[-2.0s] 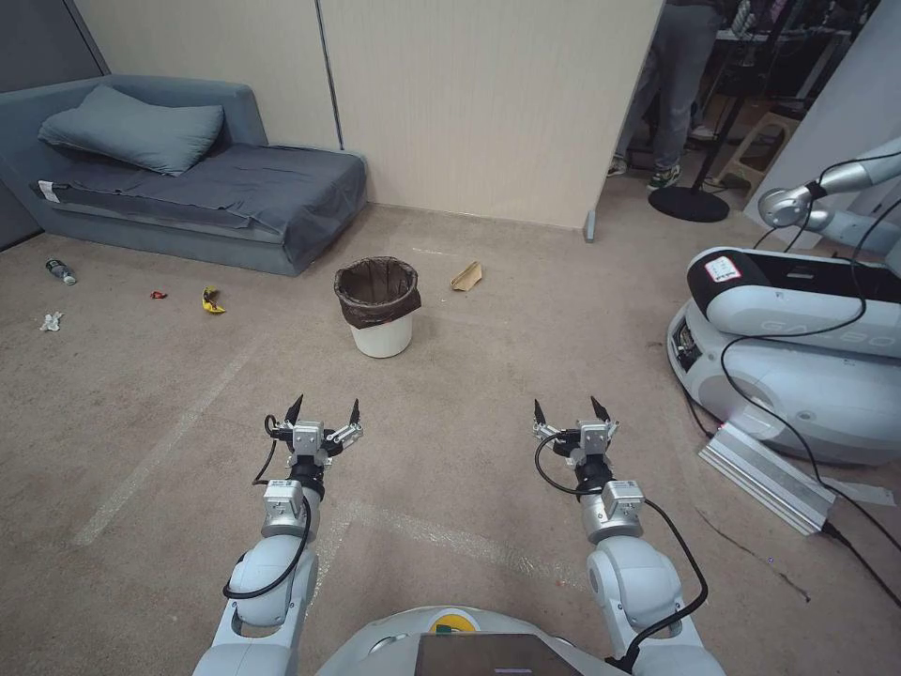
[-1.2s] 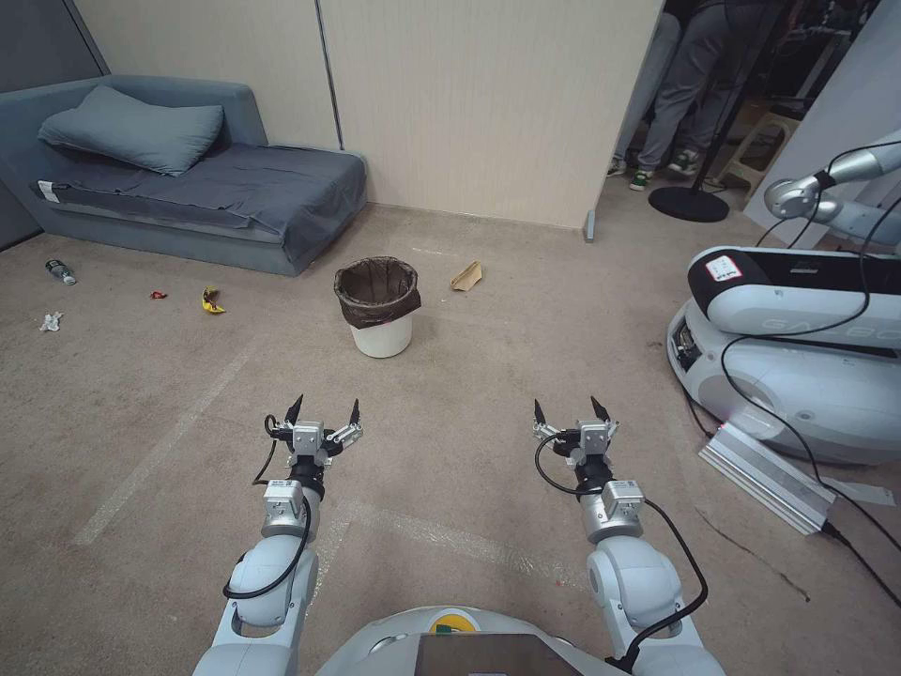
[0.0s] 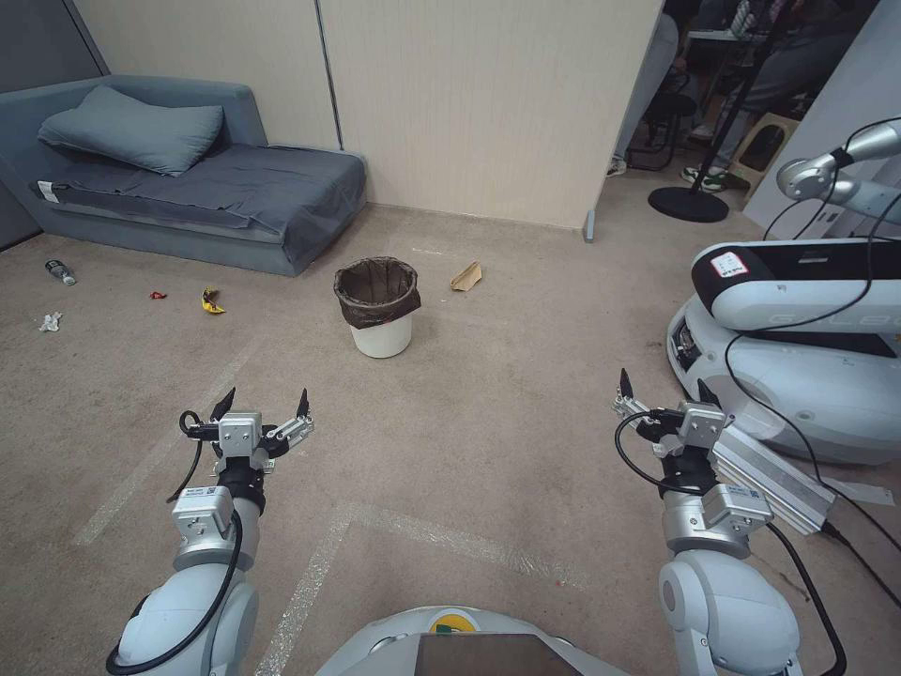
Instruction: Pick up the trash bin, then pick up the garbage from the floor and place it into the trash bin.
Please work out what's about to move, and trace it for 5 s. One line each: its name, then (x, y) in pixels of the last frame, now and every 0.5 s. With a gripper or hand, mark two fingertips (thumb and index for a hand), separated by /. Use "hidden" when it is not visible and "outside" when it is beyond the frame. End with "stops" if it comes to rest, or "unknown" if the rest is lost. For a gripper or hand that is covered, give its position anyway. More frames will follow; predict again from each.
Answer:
white trash bin with dark liner: (377, 307) (377, 307) (373, 327) (367, 353) (362, 383) (356, 420) (348, 457) (343, 475) stops
brown paper bag: (467, 277) (467, 277) (469, 292) (472, 310) (474, 330) (476, 353) (479, 374) (480, 384) stops
robot's left gripper: (235, 390)/(307, 388) (237, 391)/(308, 389) (239, 392)/(309, 390) (236, 393)/(307, 391) (231, 392)/(303, 389) (231, 391)/(303, 388) (231, 390)/(303, 388) (226, 409)/(297, 406) (247, 449)/(310, 445) (247, 458)/(308, 451) (258, 475)/(315, 468)
robot's right gripper: (700, 383)/(627, 372) (695, 384)/(622, 374) (694, 387)/(622, 376) (692, 388)/(619, 378) (693, 386)/(620, 377) (691, 385)/(618, 377) (690, 385)/(617, 377) (689, 388)/(617, 377) (687, 394)/(617, 384) (659, 401)/(593, 393) (650, 408)/(586, 400)

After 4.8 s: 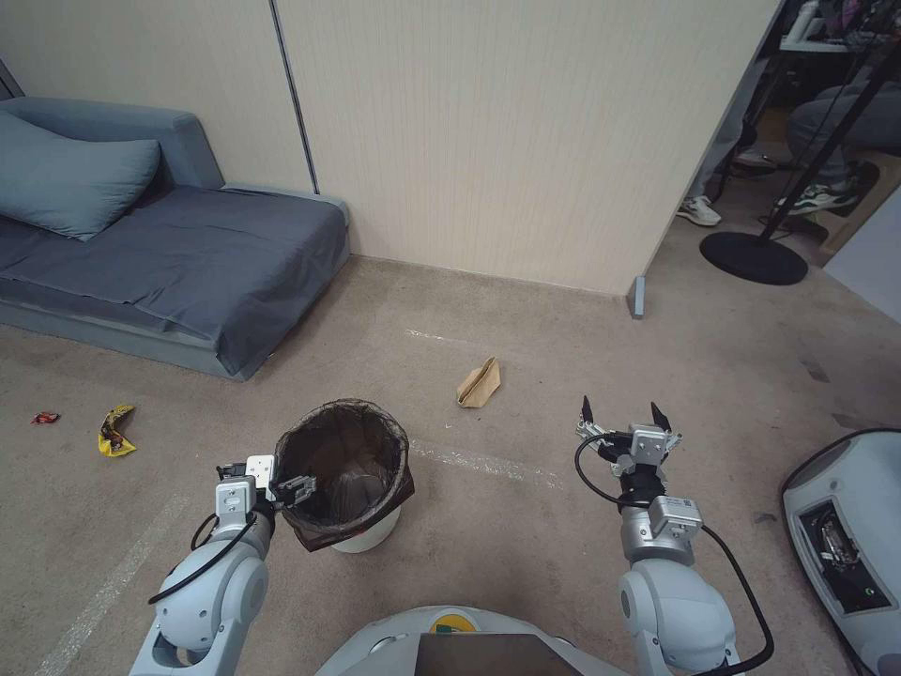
white trash bin with dark liner: (343, 475) (339, 475) (339, 476) (351, 477) (342, 476) (344, 444) (355, 430) stops
brown paper bag: (480, 384) (480, 384) (480, 384) (480, 384) (480, 384) (480, 384) (480, 384) (481, 386) (481, 391) (481, 403) (482, 418)
bystander's hand: outside outside (779, 59)/(770, 66) outside outside (880, 118)/(864, 128) (819, 118)/(801, 136) (803, 110)/(790, 124) (805, 102)/(795, 110) (808, 99)/(798, 107) outside
robot's left gripper: (251, 470)/(311, 462) (264, 474)/(319, 467) (278, 472)/(320, 467) (287, 468)/(299, 467) (292, 452)/(296, 452) (279, 417)/(282, 417) (291, 405)/(294, 405) (290, 402)/(293, 401) stops
robot's right gripper: (652, 405)/(587, 398) (649, 409)/(585, 402) (652, 409)/(588, 402) (650, 408)/(586, 400) (668, 401)/(601, 390) (680, 395)/(610, 385) (692, 391)/(620, 379) stops

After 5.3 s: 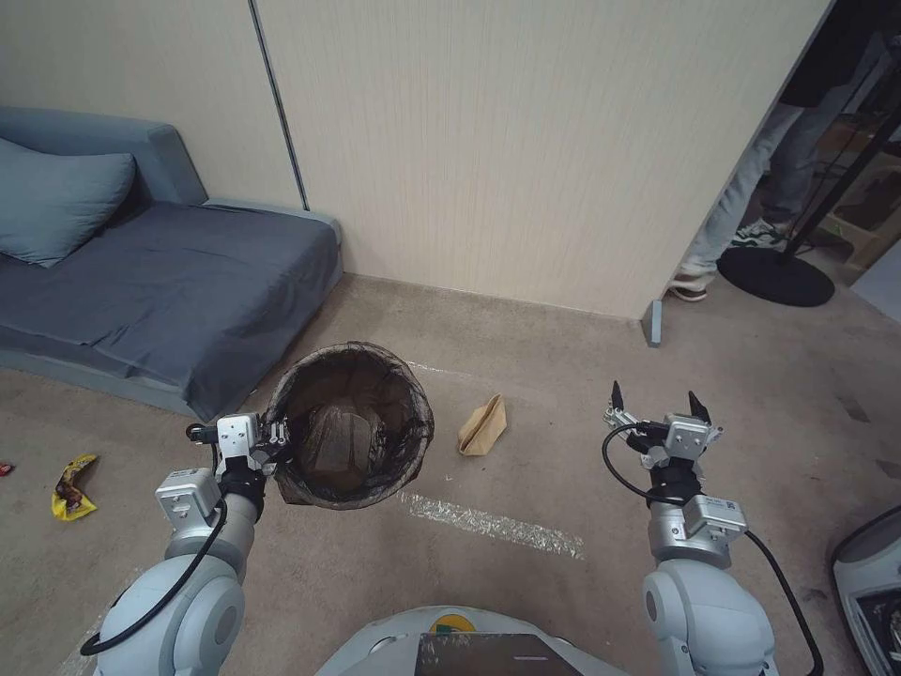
white trash bin with dark liner: (351, 425) (349, 425) (347, 425) (342, 429) (336, 433) (336, 439) (338, 444) stops
brown paper bag: (483, 427) (484, 438) (485, 449) stops
robot's left gripper: (284, 401)/(287, 401) (283, 401)/(287, 401) (281, 402)/(285, 402) (274, 403)/(278, 402) (267, 412)/(271, 411) (268, 420)/(271, 419) (267, 422)/(271, 422) (275, 416)/(278, 416) stops
robot's right gripper: (690, 395)/(618, 384) (684, 395)/(613, 384) (673, 392)/(606, 382) (647, 377)/(586, 374) (569, 396)/(524, 394) (529, 411)/(489, 408) (510, 437)/(471, 433) (504, 455)/(466, 448) (504, 461)/(466, 453) (494, 460)/(473, 456) (483, 459)/(482, 459)

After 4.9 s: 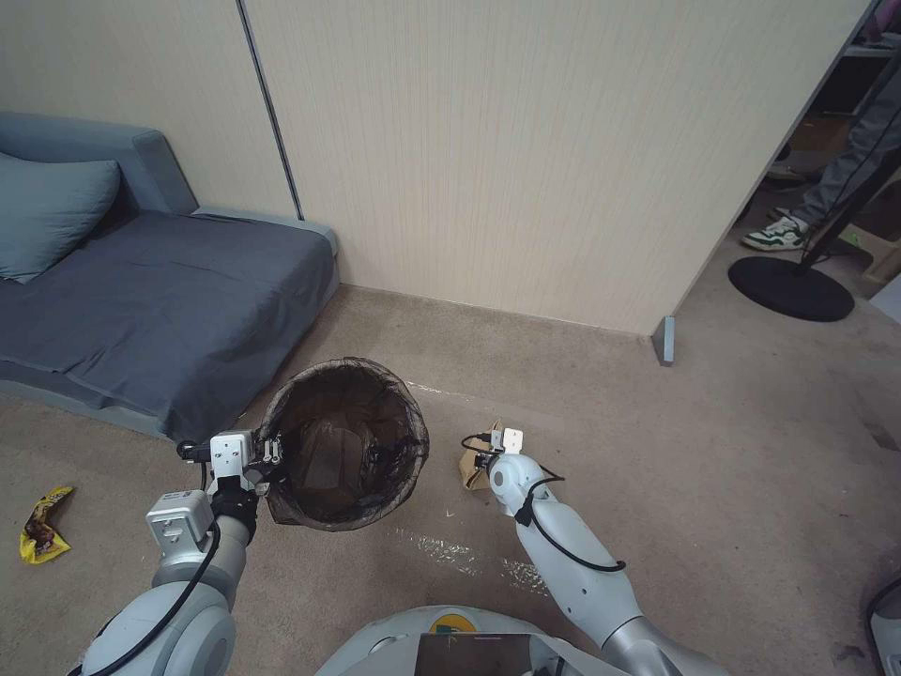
brown paper bag: (483, 458) (484, 451) (496, 417) (497, 362) (499, 307) (420, 341) (376, 406) (388, 452) (346, 450) stops
robot's left gripper: (277, 417)/(281, 417) (278, 417)/(282, 416) (279, 415)/(282, 415) (282, 420)/(285, 420) (290, 420)/(294, 419) (293, 414)/(297, 414) stops
robot's right gripper: (485, 460)/(480, 459) (486, 452)/(486, 452) (496, 417)/(496, 417) (542, 344)/(542, 344) (523, 305)/(523, 306) (433, 351)/(433, 351) (386, 412)/(386, 412) (387, 419)/(378, 430) (400, 406)/(368, 440) (468, 339)/(420, 377) (565, 329)/(510, 347)

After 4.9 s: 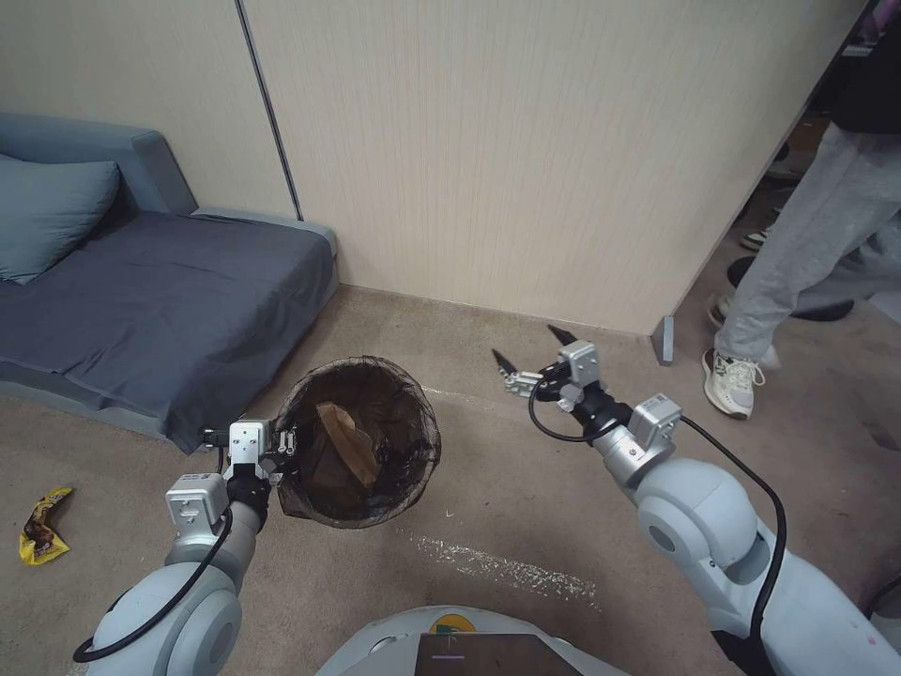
robot's right gripper: (550, 328)/(497, 351) (617, 365)/(551, 370) (645, 388)/(573, 390) (646, 387)/(574, 388) (641, 389)/(570, 390) stops

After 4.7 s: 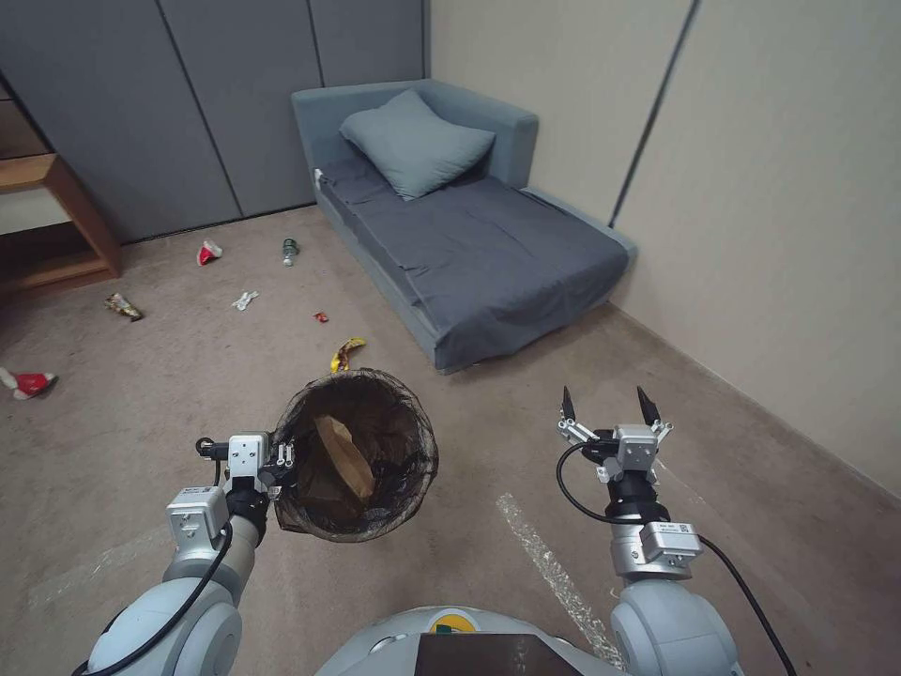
robot's right gripper: (636, 391)/(567, 390) (638, 392)/(569, 391) (641, 395)/(572, 392) (643, 397)/(574, 392) (646, 399)/(577, 393) (648, 400)/(578, 394) (648, 401)/(578, 395) (648, 401)/(579, 395) (646, 403)/(578, 397) (614, 400)/(553, 397) (564, 425)/(516, 425)

